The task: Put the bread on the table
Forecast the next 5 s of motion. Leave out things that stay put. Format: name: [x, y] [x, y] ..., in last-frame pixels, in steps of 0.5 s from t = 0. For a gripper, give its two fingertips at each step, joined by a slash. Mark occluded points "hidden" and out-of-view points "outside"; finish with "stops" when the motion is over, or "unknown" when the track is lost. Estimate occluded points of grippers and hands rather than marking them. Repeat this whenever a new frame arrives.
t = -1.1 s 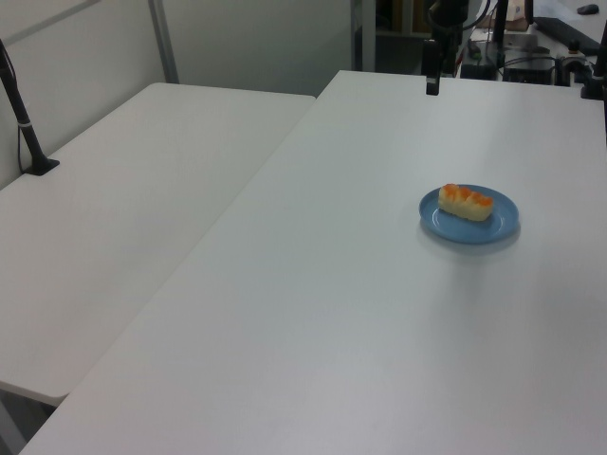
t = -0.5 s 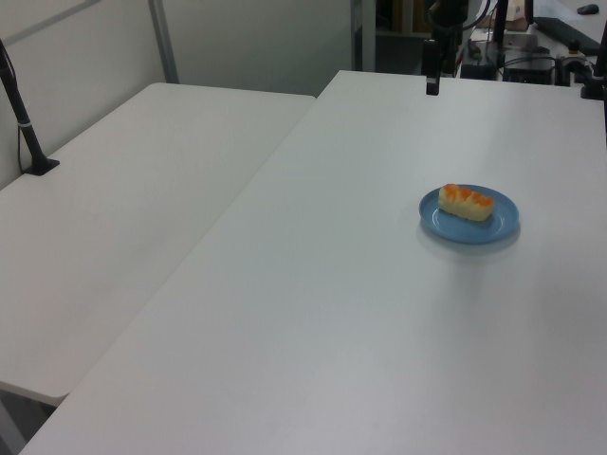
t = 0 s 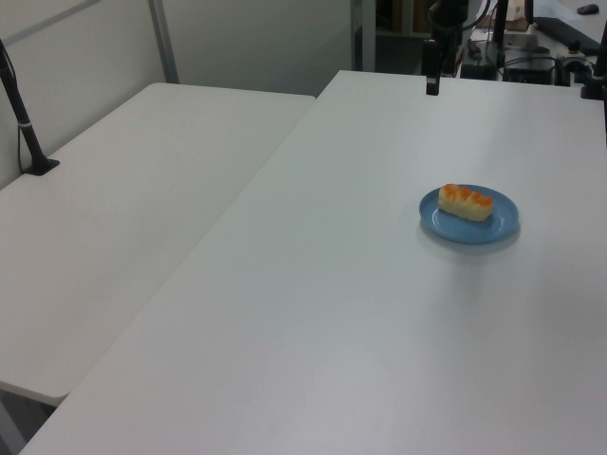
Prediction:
bread loaf: [466, 203] [466, 203] [466, 203] [466, 203] [467, 202] [467, 203] [464, 223] [460, 259] [454, 286] stops
gripper: [448, 75]/[433, 95] [453, 77]/[438, 96] [478, 125]/[464, 147] [480, 174]/[467, 196] [470, 195]/[460, 212] [469, 201]/[462, 213] [463, 217]/[459, 232] [459, 257]/[455, 276] [439, 247]/[429, 280] [421, 157]/[407, 183] [456, 85]/[443, 106]

